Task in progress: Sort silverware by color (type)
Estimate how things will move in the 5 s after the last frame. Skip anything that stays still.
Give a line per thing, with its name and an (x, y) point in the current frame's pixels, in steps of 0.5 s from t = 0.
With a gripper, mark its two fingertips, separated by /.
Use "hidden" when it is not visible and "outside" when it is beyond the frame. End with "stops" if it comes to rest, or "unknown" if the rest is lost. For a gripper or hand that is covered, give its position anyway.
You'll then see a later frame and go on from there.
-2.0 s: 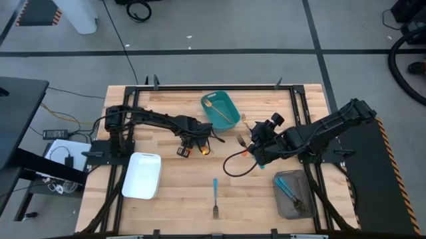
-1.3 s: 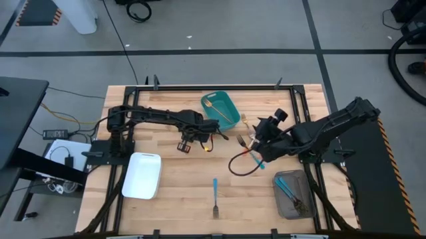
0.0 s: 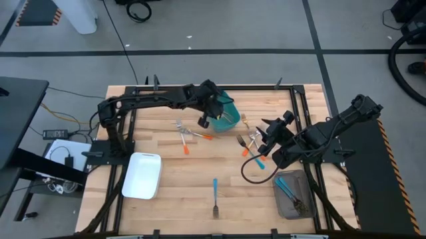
robot's left gripper: (223, 112)/(223, 113) (223, 110)/(223, 111) (222, 107)/(221, 109) (219, 107)/(219, 109) (219, 104)/(217, 111) (212, 108)/(209, 114) (207, 121)/(204, 127) (198, 130)/(195, 136) (194, 133)/(192, 138) (193, 137)/(192, 140) (193, 139)/(192, 141)

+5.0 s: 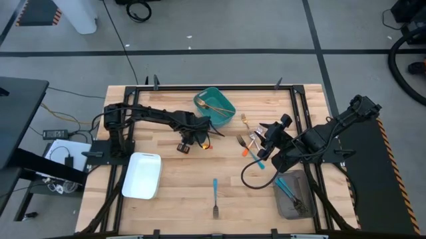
orange-handled fork: (197, 140) (196, 141) (195, 141) hidden hidden hidden (171, 169) (162, 166) (154, 163) (149, 163) (148, 166)
robot's left gripper: (193, 139)/(192, 141) (193, 140)/(193, 140) (192, 141)/(192, 142) (188, 150)/(188, 150) (184, 165)/(184, 166) (174, 166)/(174, 167) (163, 162)/(163, 162) (155, 157)/(154, 158) (151, 163)/(151, 164) (146, 165)/(146, 166) (145, 165)/(145, 165)
robot's right gripper: (255, 131)/(260, 124) (255, 130)/(259, 123) (255, 131)/(259, 123) (253, 125)/(257, 118) (248, 126)/(252, 118) (246, 125)/(250, 118) (245, 126)/(248, 118) stops

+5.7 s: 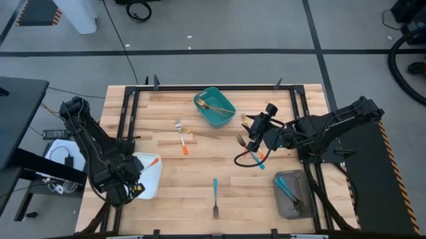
robot's left gripper: (140, 175)/(140, 175) (138, 179)/(138, 179) (137, 178)/(138, 179) (136, 180)/(137, 181) (138, 181)/(138, 182) (138, 180)/(138, 180) (138, 176)/(142, 180) (139, 171)/(143, 176) (151, 162)/(154, 168) (162, 159)/(165, 164) (170, 158)/(172, 165)

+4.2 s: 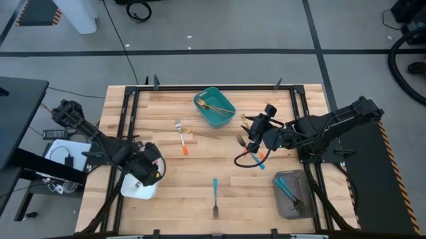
robot's left gripper: (155, 161)/(158, 166) (165, 158)/(168, 164) (173, 160)/(175, 167) (177, 150)/(179, 156) (181, 139)/(181, 146) (180, 135)/(179, 140) (181, 134)/(178, 138) (181, 130)/(177, 134) (184, 133)/(178, 137) stops
robot's right gripper: (241, 126)/(245, 118) (241, 126)/(245, 118) (241, 127)/(245, 119) (240, 126)/(244, 118) (238, 120)/(242, 112) stops

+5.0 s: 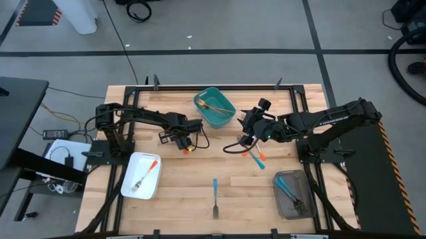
orange-handled fork: (182, 137) (182, 137) (180, 139) (179, 136) (179, 130) (178, 129) (173, 131) (171, 140) (165, 150) (158, 159) (152, 167)
robot's left gripper: (182, 134)/(178, 136) (181, 136)/(180, 137) (177, 138)/(177, 139) (174, 134)/(174, 134) (177, 128)/(177, 128) (178, 127)/(177, 127) (171, 129)/(171, 130) (170, 138)/(170, 139) (163, 150)/(163, 151) (158, 159)/(158, 159) (153, 167)/(153, 167)
robot's right gripper: (238, 119)/(241, 111) (238, 119)/(241, 111) (238, 119)/(241, 111) (238, 119)/(241, 111) (238, 118)/(241, 111) (238, 119)/(241, 111) (237, 119)/(241, 111) (235, 118)/(239, 110) (231, 117)/(235, 109) stops

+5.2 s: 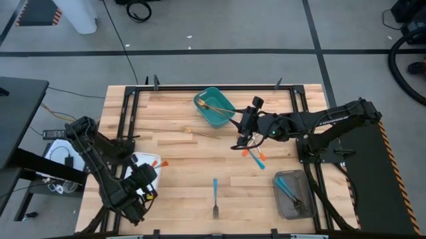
orange-handled fork: (150, 170) (144, 172) (142, 172) (141, 171) (142, 171) (143, 171) stops
robot's left gripper: (152, 168)/(153, 169) (144, 170)/(144, 170) (140, 171)/(141, 172) (140, 172)/(140, 172) (140, 172)/(140, 172) (139, 175)/(140, 175) (137, 181)/(138, 181) stops
robot's right gripper: (229, 119)/(232, 110) (229, 115)/(233, 106) (229, 113)/(233, 105) (229, 113)/(233, 105) (228, 114)/(231, 106) (228, 113)/(232, 105) (228, 110)/(232, 102) stops

